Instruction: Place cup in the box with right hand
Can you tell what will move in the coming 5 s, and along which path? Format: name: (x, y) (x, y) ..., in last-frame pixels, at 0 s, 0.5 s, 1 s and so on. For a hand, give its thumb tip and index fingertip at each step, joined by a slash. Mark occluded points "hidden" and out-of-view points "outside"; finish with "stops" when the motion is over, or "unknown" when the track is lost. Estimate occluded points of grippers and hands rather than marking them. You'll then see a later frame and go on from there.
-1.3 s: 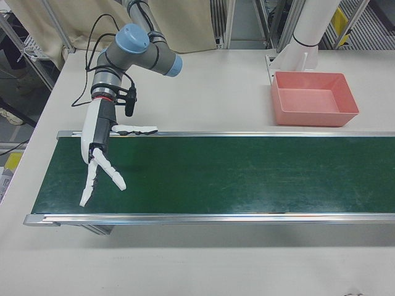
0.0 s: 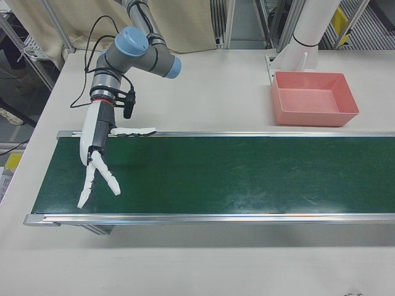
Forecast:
blue plastic cup: hidden hidden hidden hidden (387, 171) (350, 171) (305, 170) (260, 170) (218, 170) (199, 163) (180, 157)
white five-fingered robot hand: (156, 130)/(118, 194) (162, 132)/(128, 196) (169, 134)/(141, 197) (176, 134)/(154, 197) (177, 133)/(156, 197) (178, 137)/(156, 199) (178, 142)/(156, 201) (179, 144)/(157, 203) (182, 143)/(162, 200) (182, 146)/(169, 188) (183, 149)/(176, 175)

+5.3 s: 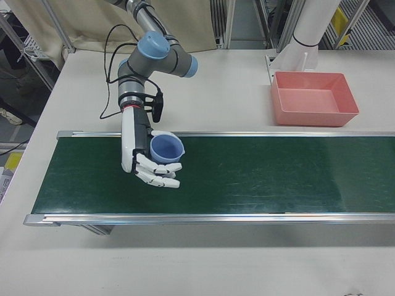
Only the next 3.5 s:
blue plastic cup: (167, 152) (254, 106) (296, 81) (308, 68) (320, 55) (319, 63) (309, 84) (300, 105)
white five-fingered robot hand: (183, 152)/(181, 166) (264, 100)/(274, 115) (302, 71)/(319, 89) (311, 57)/(333, 79) (321, 44)/(347, 69) (321, 43)/(347, 74) (314, 50)/(339, 90) (308, 57)/(330, 105)

